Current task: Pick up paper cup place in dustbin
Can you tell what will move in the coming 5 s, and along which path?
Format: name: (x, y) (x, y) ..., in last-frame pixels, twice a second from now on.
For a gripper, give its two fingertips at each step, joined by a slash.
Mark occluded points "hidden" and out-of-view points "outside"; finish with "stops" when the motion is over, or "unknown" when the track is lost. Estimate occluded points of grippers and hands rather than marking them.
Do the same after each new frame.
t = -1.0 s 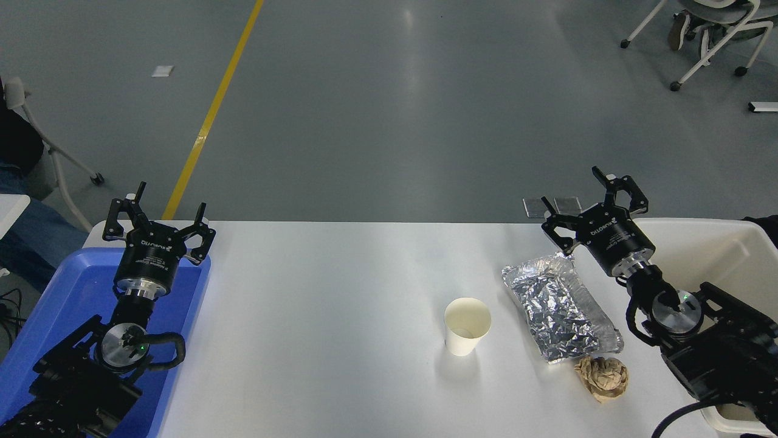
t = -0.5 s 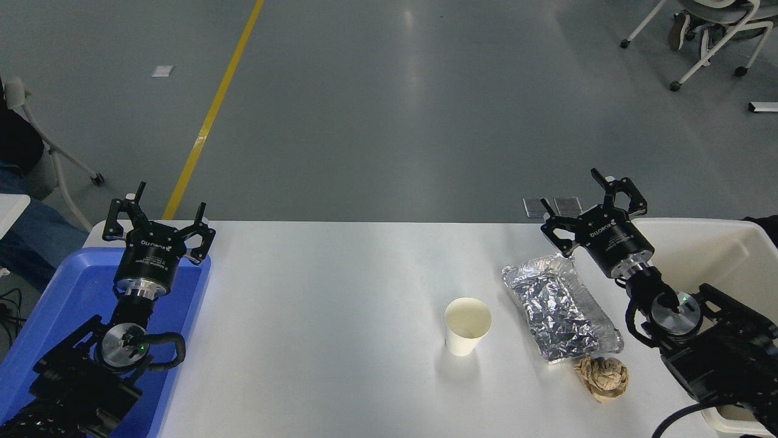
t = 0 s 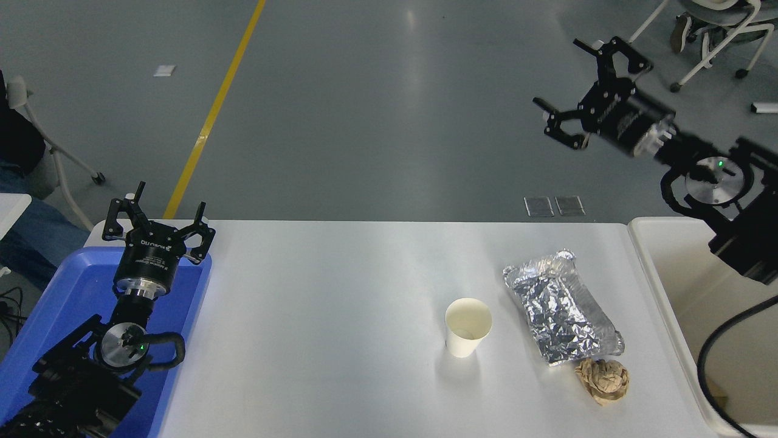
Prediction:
white paper cup: (467, 326) (467, 326) (467, 326) (467, 326) (467, 326) (467, 326) (467, 326) (460, 321) (478, 270) (520, 187) (618, 177)
robot's right gripper: (567, 56)/(530, 109) (499, 44)/(516, 102) (547, 241)/(607, 237) (599, 290)/(668, 277) (506, 272)/(565, 266) (453, 296)/(502, 294) (464, 325)/(483, 324) (477, 321)/(477, 321) (514, 277)/(514, 277) (554, 176)/(554, 176) (639, 170)/(639, 170)

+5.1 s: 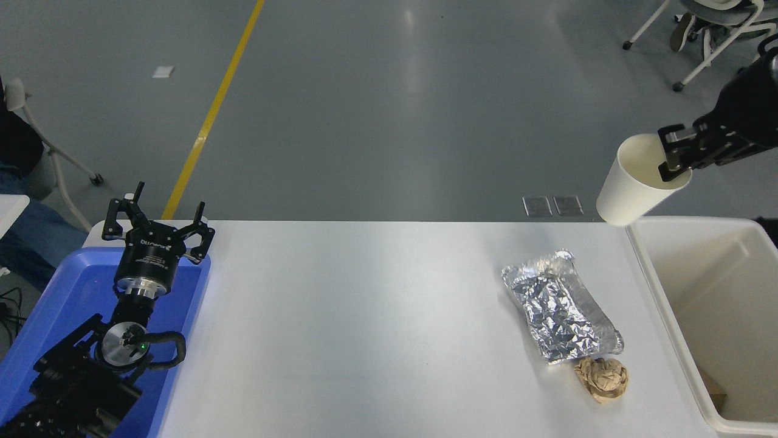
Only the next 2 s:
white paper cup: (639, 179) (742, 232) (752, 297) (743, 326) hidden
robot's right gripper: (671, 175)/(671, 175) outside (777, 309)/(777, 309) (733, 313)/outside (694, 223)/(755, 224)

